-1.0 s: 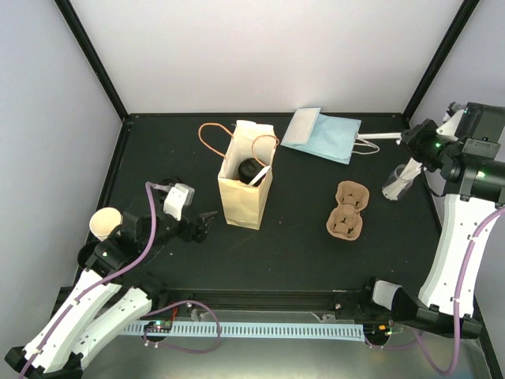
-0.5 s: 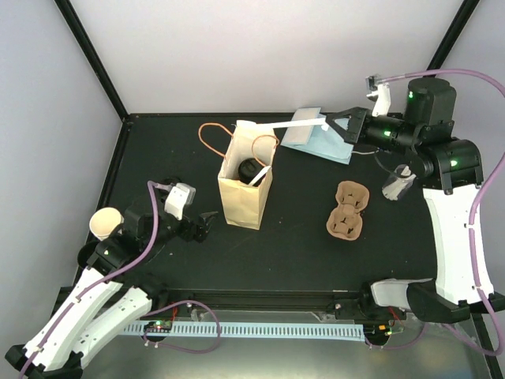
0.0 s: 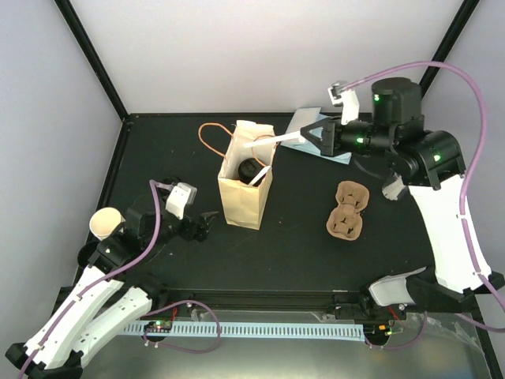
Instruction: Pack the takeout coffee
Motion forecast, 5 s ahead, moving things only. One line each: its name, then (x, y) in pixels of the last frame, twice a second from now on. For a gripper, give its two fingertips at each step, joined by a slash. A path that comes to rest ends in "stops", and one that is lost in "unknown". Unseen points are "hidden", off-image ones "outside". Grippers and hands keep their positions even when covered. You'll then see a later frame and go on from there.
white paper-wrapped straw: (273, 140) (265, 150) (257, 161) (260, 175) (261, 179) stops
left gripper: (219, 212)/(215, 218) (219, 212)/(215, 218) (219, 212)/(215, 218) (219, 212)/(215, 218) (219, 211)/(215, 217) (218, 210)/(215, 217) (218, 210)/(214, 216) (219, 211)/(215, 217) (211, 203)/(211, 209) (191, 187)/(194, 192) (177, 180)/(183, 179)
right gripper: (301, 130)/(301, 134) (286, 138)/(287, 143) (272, 146)/(274, 152) (256, 156)/(260, 163) (273, 159)/(277, 167) (290, 183)/(293, 190) (291, 199)/(295, 205) (290, 201)/(293, 207) (301, 191)/(303, 198) (321, 186)/(320, 194) (330, 179)/(328, 187)

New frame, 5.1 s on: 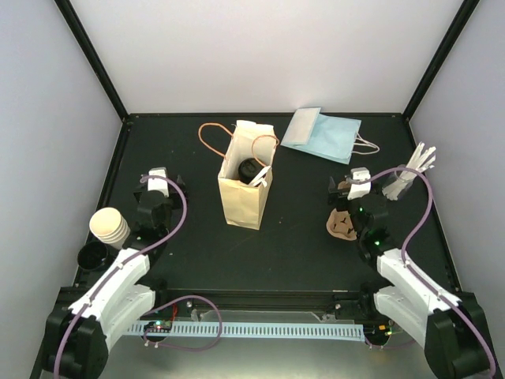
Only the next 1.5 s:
left gripper: (174, 178)/(180, 175) (165, 178)/(170, 177) (162, 172)/(168, 172) (170, 172)/(177, 172)
right gripper: (331, 176)/(329, 185) (337, 177)/(333, 185) (344, 173)/(341, 183) (344, 173)/(341, 182)

